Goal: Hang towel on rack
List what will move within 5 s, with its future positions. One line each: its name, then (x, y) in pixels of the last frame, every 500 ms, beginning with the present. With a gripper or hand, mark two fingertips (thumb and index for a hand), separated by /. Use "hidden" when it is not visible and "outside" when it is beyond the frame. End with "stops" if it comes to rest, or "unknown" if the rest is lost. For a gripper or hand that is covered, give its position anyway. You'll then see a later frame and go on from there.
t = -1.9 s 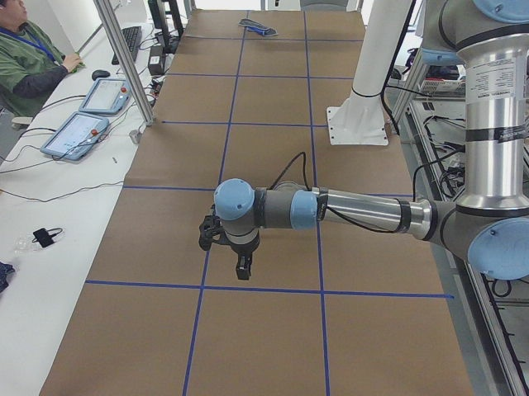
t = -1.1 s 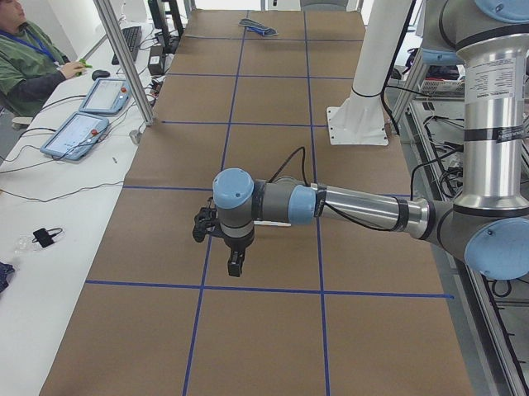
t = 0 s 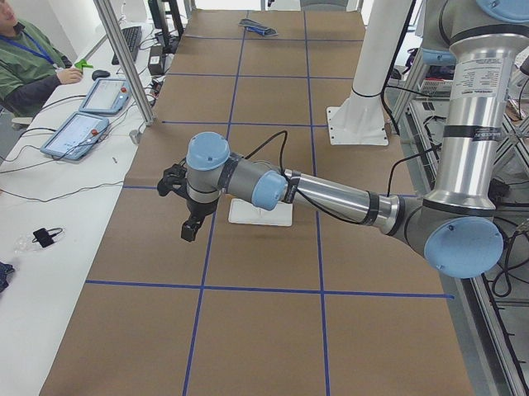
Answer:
robot's right gripper: (267, 5)/outside (271, 16)/(267, 9) (266, 25)/(261, 18) (264, 29)/(259, 22) (263, 29)/(260, 25) (263, 29)/(261, 25) (263, 27)/(263, 27) (261, 27)/(261, 27) (263, 29)/(260, 23) stops

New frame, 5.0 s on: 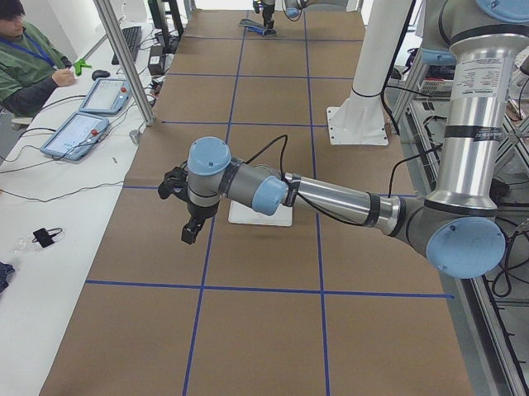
blue and grey towel: (258, 28) (258, 28) (259, 28) (253, 33) (243, 41) (238, 50) (244, 59) (247, 68) (246, 76) (244, 81) (243, 81)
robot's left gripper: (192, 240)/(208, 215) (192, 240)/(208, 215) (191, 239)/(208, 215) (186, 236)/(205, 213) (184, 213)/(204, 193) (195, 168)/(205, 145) (219, 125)/(212, 103) (237, 98)/(225, 79) (240, 85)/(225, 69) (241, 80)/(225, 65) (245, 79)/(229, 64)
robot's right gripper: (267, 32)/(263, 25) (264, 30)/(263, 29) (260, 26)/(260, 26) (242, 11)/(242, 11) (230, 10)/(230, 10) (233, 25)/(232, 24) (239, 36)/(239, 36) (243, 45)/(243, 45) (244, 48)/(244, 48) stops

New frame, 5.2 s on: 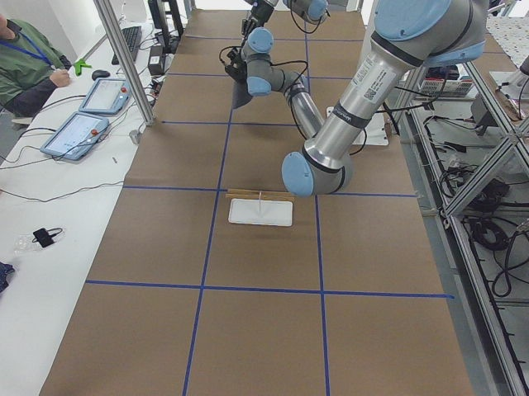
blue and grey towel: (243, 82) (241, 83) (239, 83) (237, 87) (235, 97) (233, 107) (234, 132) (237, 162) (239, 183) hidden hidden
robot's left gripper: (249, 79)/(233, 64) (251, 76)/(236, 62) (243, 69)/(240, 66) (235, 68)/(235, 68) (228, 75)/(227, 75) (237, 85)/(237, 84) (239, 108)/(239, 107) (241, 142)/(241, 142) (250, 176)/(250, 176) (245, 203)/(248, 190) (235, 221)/(242, 200)
robot's right gripper: (242, 49)/(242, 49) (242, 48)/(242, 48) (243, 48)/(242, 48) (246, 51)/(241, 47) (243, 41)/(234, 34) (226, 40)/(219, 31) (218, 33)/(212, 25) (226, 22)/(220, 14) (234, 15)/(227, 6) (242, 11)/(236, 3) (246, 11)/(241, 3)

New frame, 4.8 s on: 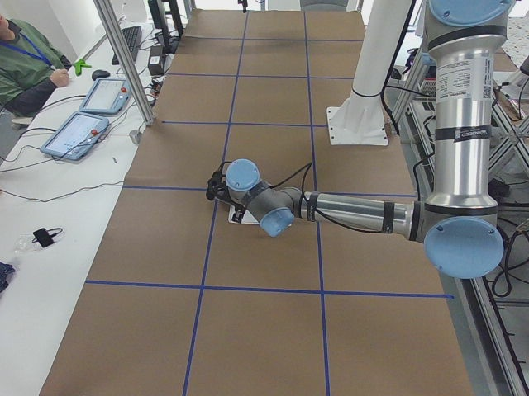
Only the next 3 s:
hand on the right: outside outside outside (67, 64)/(73, 64) (84, 53)/(91, 53) (109, 38)/(117, 37) (129, 26)/(137, 24)
robot's left gripper: (240, 216)/(246, 199) (223, 234)/(232, 210) (206, 273)/(221, 248) (219, 289)/(231, 263) (217, 285)/(230, 259) stops

